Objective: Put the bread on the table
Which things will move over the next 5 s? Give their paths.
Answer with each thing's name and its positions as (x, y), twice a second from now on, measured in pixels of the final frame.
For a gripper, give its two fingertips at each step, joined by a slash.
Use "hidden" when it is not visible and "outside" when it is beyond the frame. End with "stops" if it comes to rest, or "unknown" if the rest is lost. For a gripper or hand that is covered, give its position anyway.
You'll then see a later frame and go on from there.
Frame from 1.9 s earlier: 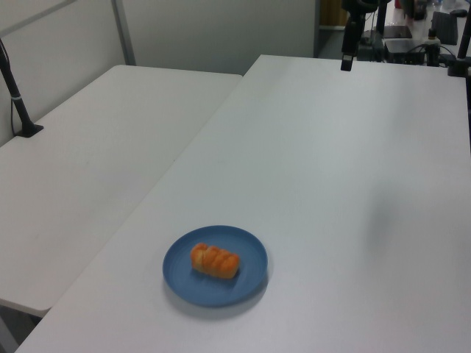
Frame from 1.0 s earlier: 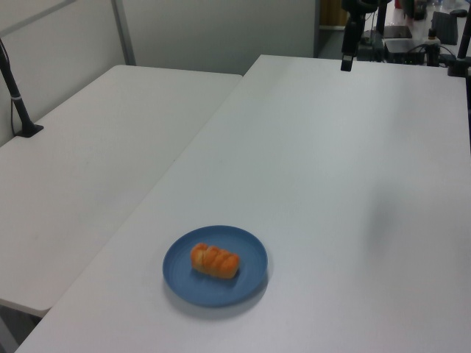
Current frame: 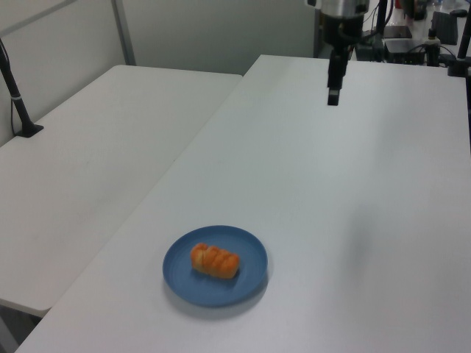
orange bread roll: (216, 261) (216, 261) (216, 261) (216, 261) (216, 261) (216, 261) (215, 259) (208, 233) (223, 183) (252, 140) (304, 95)
gripper: (335, 90)/(331, 105) (296, 126)/(288, 144) (265, 167)/(250, 188) (232, 205)/(214, 225) (224, 236)/(205, 260) (222, 245)/(203, 270) (217, 254)/(206, 269) (210, 233)/(200, 244) (225, 179)/(213, 187) (254, 138)/(243, 145) (309, 93)/(303, 100)

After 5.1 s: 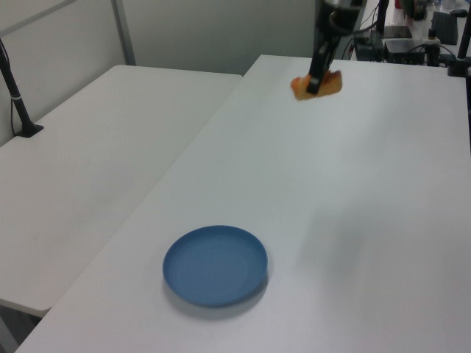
orange bread roll: (316, 85) (353, 58) (381, 63) (382, 82) (381, 94) (383, 102) stops
gripper: (317, 85)/(312, 91) (352, 58)/(349, 64) (383, 62)/(384, 67) (382, 83)/(381, 90) (380, 93)/(377, 100) (382, 101)/(379, 109) (379, 94)/(375, 107) (374, 61)/(368, 69) (385, 37)/(376, 39) (373, 47)/(363, 53) (361, 63)/(354, 74)

